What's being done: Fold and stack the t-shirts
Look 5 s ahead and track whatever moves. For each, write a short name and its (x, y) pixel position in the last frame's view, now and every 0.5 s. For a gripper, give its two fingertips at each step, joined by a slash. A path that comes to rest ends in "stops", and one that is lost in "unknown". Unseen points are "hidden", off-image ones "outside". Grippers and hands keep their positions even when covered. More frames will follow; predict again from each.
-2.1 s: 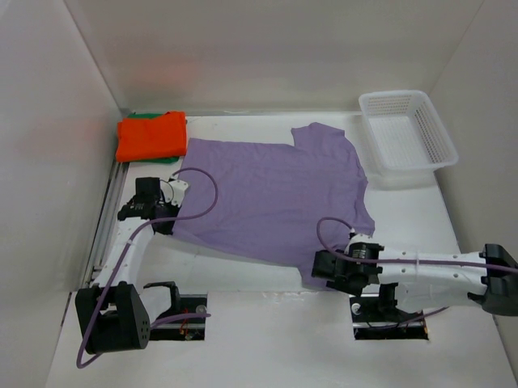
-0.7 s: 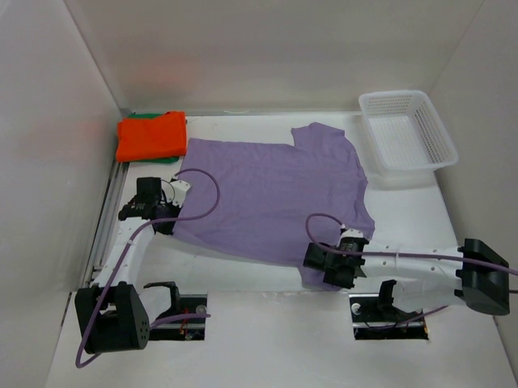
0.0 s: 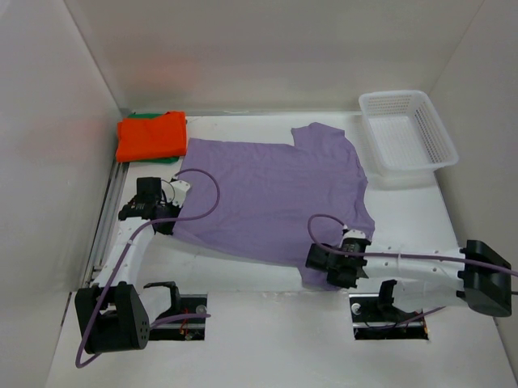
purple t-shirt: (278, 201) (276, 200) (275, 189) (275, 181) (275, 178) (275, 177) (275, 177) (276, 177) (277, 189) (277, 196) (277, 196)
robot's left gripper: (169, 226)/(171, 227) (165, 225)/(168, 226) (161, 199)/(163, 200) (167, 188)/(170, 189) (172, 182)/(175, 183) (164, 176)/(174, 179) (164, 206)/(179, 209) (179, 210)/(182, 210) (169, 219)/(173, 221) (157, 205)/(172, 214) (162, 187)/(176, 196)
robot's right gripper: (338, 282)/(338, 282) (345, 255)/(345, 255) (365, 202)/(365, 202) (361, 163)/(361, 163) (367, 157)/(367, 157) (354, 147)/(362, 148) (345, 196)/(362, 202) (360, 220)/(361, 221) (371, 215)/(376, 220) (361, 203)/(384, 219) (344, 178)/(362, 184)

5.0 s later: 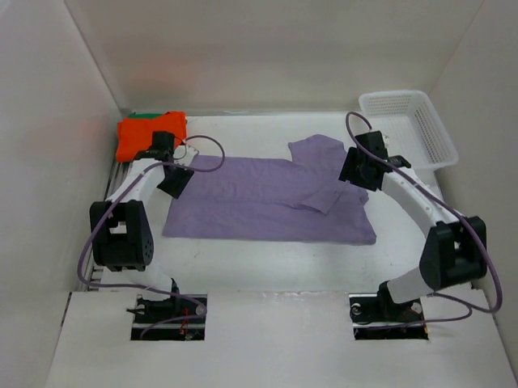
robot's left gripper: (162, 187)/(176, 196) (275, 172)/(281, 190) (318, 195)/(321, 213) (321, 195)/(322, 210) (323, 202)/(324, 219) (323, 204)/(324, 211) (318, 195)/(319, 197) (327, 206)/(327, 216) (324, 205)/(324, 214) (324, 208)/(324, 217) (323, 210)/(323, 213)
robot's right gripper: (344, 178)/(362, 184) (355, 204)/(370, 212) (368, 222)/(381, 234) stops

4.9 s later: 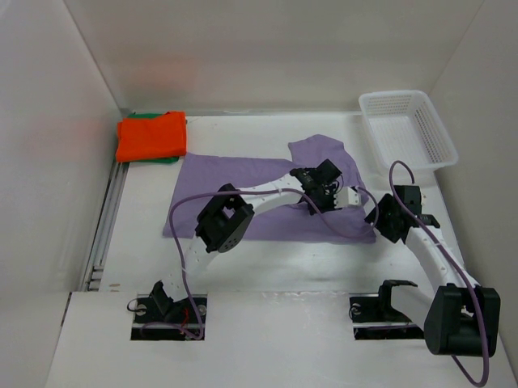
purple t-shirt: (277, 196) (277, 196) (277, 196) (277, 196) (277, 196) (277, 196) (277, 196) (277, 196) (278, 196) (278, 201) (271, 216)
robot's left gripper: (323, 210)/(323, 214) (323, 210)/(323, 213) (321, 207)/(322, 212) (326, 203)/(327, 208) (326, 205)/(326, 208) (303, 176)/(305, 179) (284, 166)/(294, 180) (196, 220)/(204, 239) (185, 228)/(188, 234) (187, 239)/(188, 242) (179, 256)/(180, 259)
robot's right gripper: (367, 220)/(381, 231) (367, 220)/(381, 231) (367, 220)/(381, 231) (366, 220)/(380, 231) (366, 220)/(380, 231) (366, 220)/(380, 231) (365, 221)/(381, 233) (362, 228)/(380, 240) (365, 237)/(368, 239) (370, 235)/(370, 235) (358, 254)/(358, 254)

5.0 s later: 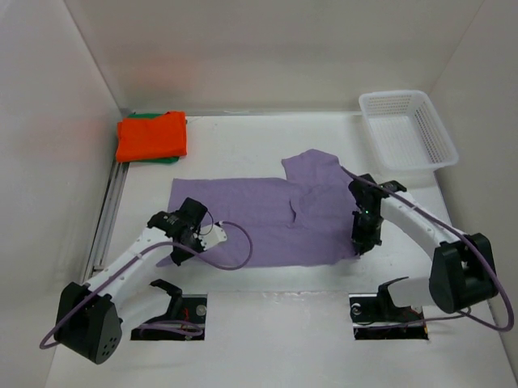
robot's left gripper: (179, 256)/(180, 259) (157, 250)/(167, 266) (150, 178)/(165, 182) (166, 173)/(179, 172) (176, 177)/(186, 177) (183, 179)/(185, 179) (181, 183)/(183, 184) (180, 185)/(182, 186) (178, 185)/(181, 186) (177, 187)/(180, 188) (174, 188)/(176, 188)
robot's right gripper: (358, 254)/(358, 254) (355, 248)/(370, 251) (310, 153)/(325, 156) (331, 149)/(345, 152) (325, 156)/(339, 160) (325, 155)/(335, 158) (324, 162)/(342, 166) (321, 157)/(339, 164) (324, 152)/(339, 163) (329, 153)/(345, 161) (316, 154)/(329, 161)

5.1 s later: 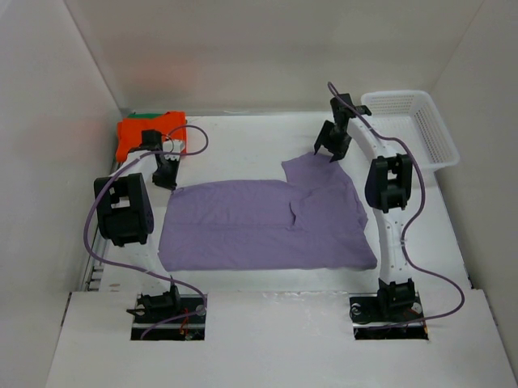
robot's left gripper: (173, 188)/(176, 189) (173, 189)/(175, 189) (169, 189)/(171, 190) (168, 189)/(171, 190) (166, 189)/(168, 190) (164, 194)/(167, 195) (162, 196)/(164, 197) (162, 196)/(165, 196) (162, 196)/(164, 196) (162, 189)/(165, 190) (173, 185)/(183, 187)
robot's right gripper: (317, 154)/(331, 161) (325, 152)/(340, 160) (326, 146)/(338, 154) (323, 152)/(336, 161) (326, 155)/(336, 156) (316, 144)/(336, 141) (302, 157)/(322, 149) (291, 161)/(309, 153) (298, 166)/(303, 164) (309, 176)/(309, 176) (308, 174)/(308, 174)

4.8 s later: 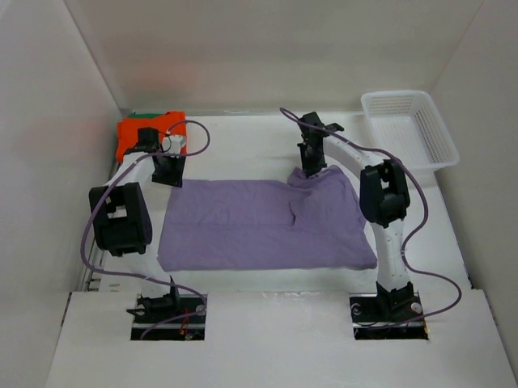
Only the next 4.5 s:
purple t-shirt: (270, 222) (270, 223) (270, 223) (269, 225) (267, 229) (267, 235) stops
robot's left gripper: (171, 183)/(182, 185) (176, 185)/(187, 186) (173, 181)/(185, 182) (181, 186)/(183, 186) (175, 206)/(177, 208) (173, 219)/(176, 220) (173, 217)/(175, 219) (172, 220)/(174, 222) stops
robot's right gripper: (309, 175)/(309, 175) (305, 174)/(305, 174) (304, 177)/(304, 177) (312, 181)/(312, 181) (328, 219)/(328, 219) (324, 228)/(328, 228) (332, 204)/(339, 206) (319, 210)/(328, 210) (335, 224)/(335, 224) (353, 242)/(353, 242)

